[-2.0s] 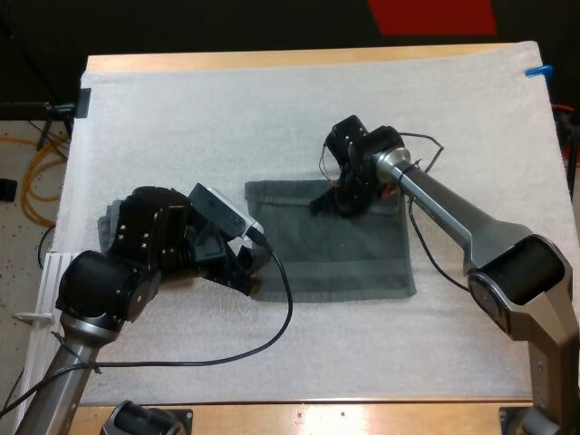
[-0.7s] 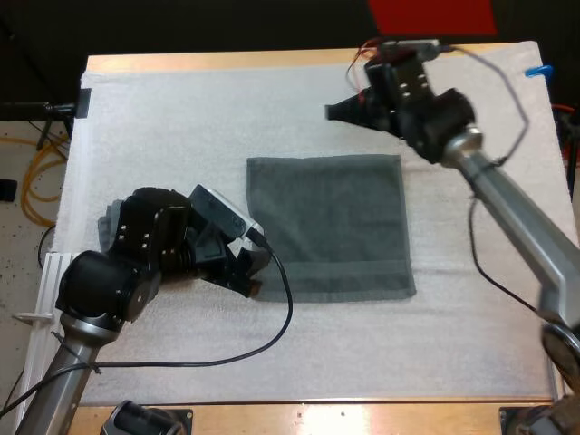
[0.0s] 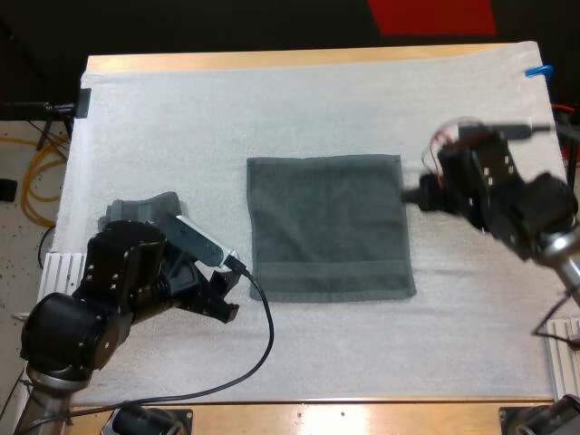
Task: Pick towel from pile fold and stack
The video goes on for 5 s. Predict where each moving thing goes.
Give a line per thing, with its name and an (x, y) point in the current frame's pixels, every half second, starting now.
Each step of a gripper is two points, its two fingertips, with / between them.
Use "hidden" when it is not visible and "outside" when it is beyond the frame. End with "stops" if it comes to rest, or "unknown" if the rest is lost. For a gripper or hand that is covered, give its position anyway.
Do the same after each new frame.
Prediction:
dark gray towel: (329, 228) (329, 228) (329, 228) (329, 228) (329, 228) (329, 228) (329, 228) (329, 231) (329, 241) (329, 252) (329, 242)
robot's left gripper: (204, 252)/(241, 270) (200, 263)/(237, 280) (200, 263)/(237, 280) (200, 263)/(237, 280) (201, 259)/(237, 278) (217, 276)/(251, 289) (250, 276)/(281, 283) (256, 282)/(285, 286) (274, 284)/(276, 285) (270, 300)/(271, 300) (271, 282)/(272, 282)
robot's right gripper: (429, 181)/(474, 166) (446, 277)/(485, 280) (411, 282)/(438, 291) (395, 280)/(417, 290) (410, 286)/(412, 287) (410, 287)/(411, 287) (410, 287)/(410, 287) (410, 287)/(410, 287) (410, 287)/(410, 287) (405, 290)/(405, 290) (403, 267)/(404, 267)

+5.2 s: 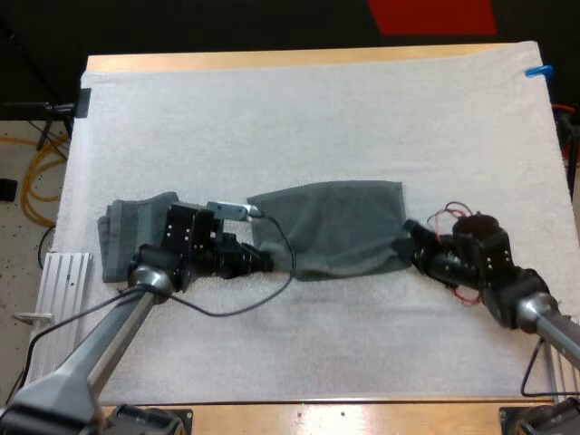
dark gray towel: (330, 232) (330, 226) (330, 219) stops
robot's left gripper: (271, 254)/(273, 254) (276, 233)/(277, 233) (268, 214)/(269, 214) (260, 211)/(283, 210) (244, 161)/(273, 170) (207, 211)/(246, 226) (205, 240)/(243, 255) (207, 241)/(244, 255) (207, 241)/(244, 254) (207, 242)/(244, 255) (211, 243)/(247, 257)
robot's right gripper: (403, 245)/(403, 245) (406, 213)/(406, 214) (407, 189)/(407, 189) (395, 174)/(412, 182) (392, 157)/(428, 153) (431, 185)/(477, 175) (444, 207)/(488, 202) (428, 204)/(459, 208) (400, 208)/(427, 214) (375, 214)/(399, 218) (394, 217)/(395, 217)

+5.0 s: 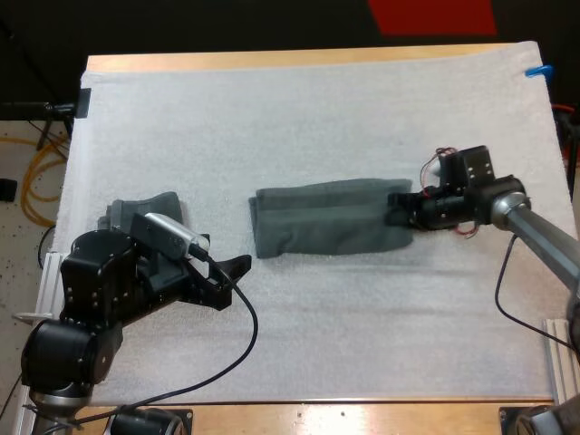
dark gray towel: (333, 217) (392, 207) (369, 211) (353, 214) (350, 214) (350, 214) (350, 214) (350, 214) (346, 213) (326, 207) (306, 201)
robot's left gripper: (211, 243)/(247, 257) (211, 243)/(247, 258) (211, 243)/(247, 258) (211, 243)/(247, 258) (211, 243)/(247, 258) (227, 228)/(262, 236) (286, 209)/(319, 205) (311, 233)/(338, 218) (328, 230)/(358, 212) (351, 229)/(376, 217) (314, 206)/(316, 206)
robot's right gripper: (394, 217)/(395, 217) (454, 188)/(455, 188) (370, 210)/(371, 210) (343, 209)/(346, 209) (325, 210)/(352, 205) (346, 215)/(373, 196) (411, 223)/(450, 188) (453, 248)/(499, 215) (453, 249)/(500, 216) (453, 249)/(500, 216) (458, 243)/(507, 213)

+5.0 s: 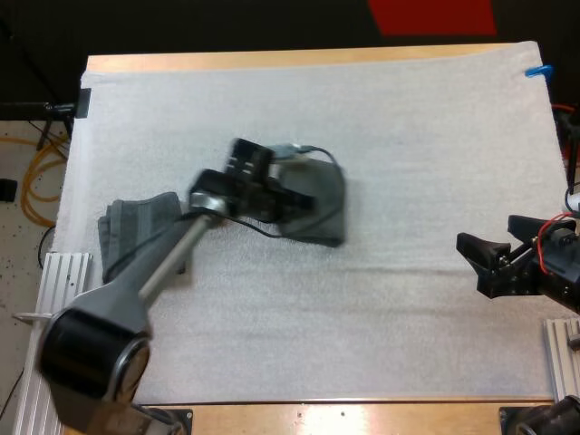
dark gray towel: (306, 201) (174, 206) (147, 211) (147, 215) stops
robot's left gripper: (314, 206)/(316, 206) (167, 200)/(169, 200) (141, 203)/(144, 203) (104, 206)/(137, 207) (119, 174)/(153, 173) (150, 163)/(182, 168) (172, 165)/(203, 173) (128, 173)/(166, 179) (96, 211)/(141, 218) (86, 345)/(133, 354) (107, 378)/(149, 386)
robot's right gripper: (458, 243)/(507, 213) (457, 237)/(506, 206) (456, 236)/(505, 205) (456, 236)/(505, 205) (453, 237)/(501, 206) (421, 220)/(465, 195) (469, 175)/(517, 157) (548, 188)/outside (561, 279)/outside (558, 331)/outside (543, 332)/outside

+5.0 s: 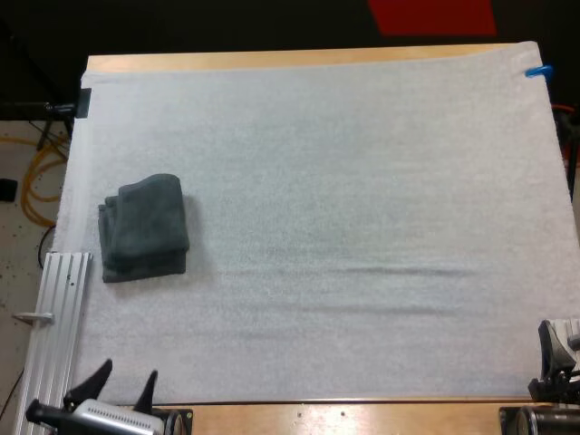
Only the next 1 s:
robot's left gripper: (107, 378)/(149, 386) (115, 307)/(156, 314) (130, 313)/(167, 318)
robot's right gripper: (543, 332)/outside (536, 304)/outside (523, 307)/outside

